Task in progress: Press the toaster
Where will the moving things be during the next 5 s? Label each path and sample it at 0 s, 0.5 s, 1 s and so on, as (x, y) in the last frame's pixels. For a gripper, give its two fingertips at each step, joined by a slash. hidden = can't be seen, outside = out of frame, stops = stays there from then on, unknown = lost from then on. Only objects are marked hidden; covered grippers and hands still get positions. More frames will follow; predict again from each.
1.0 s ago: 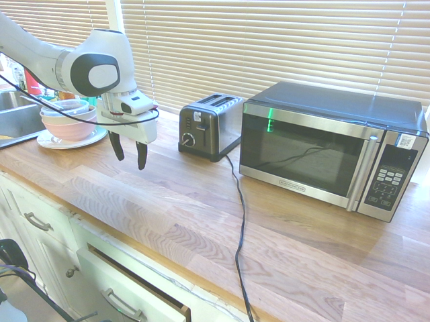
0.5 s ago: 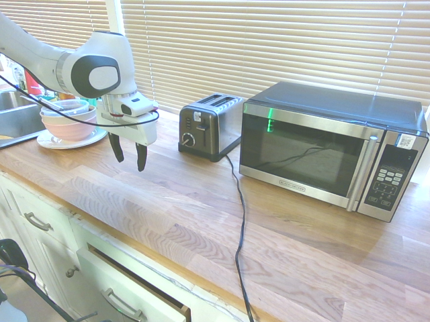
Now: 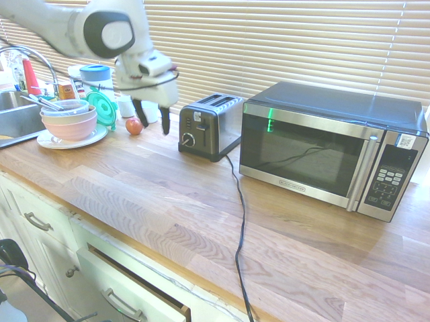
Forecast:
gripper: (167, 132)/(147, 126) (198, 112)/(179, 106) (218, 104)/(199, 98) (216, 102)/(197, 97) (213, 109)/(199, 104) (211, 111)/(206, 110) (204, 112)/(203, 112) (202, 116)/(202, 116) (202, 117)/(202, 117) (206, 133)/(206, 133) (209, 134)/(209, 134)

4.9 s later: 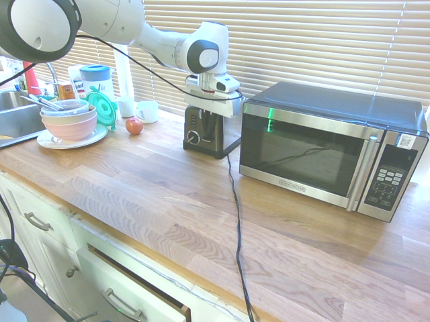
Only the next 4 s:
gripper: (208, 134)/(208, 134) (211, 130)/(211, 130) (208, 110)/(208, 110) (185, 120)/(185, 120) (157, 134)/(157, 134) (153, 141)/(153, 141) (159, 140)/(156, 139) (163, 142)/(151, 138) (167, 143)/(148, 137)

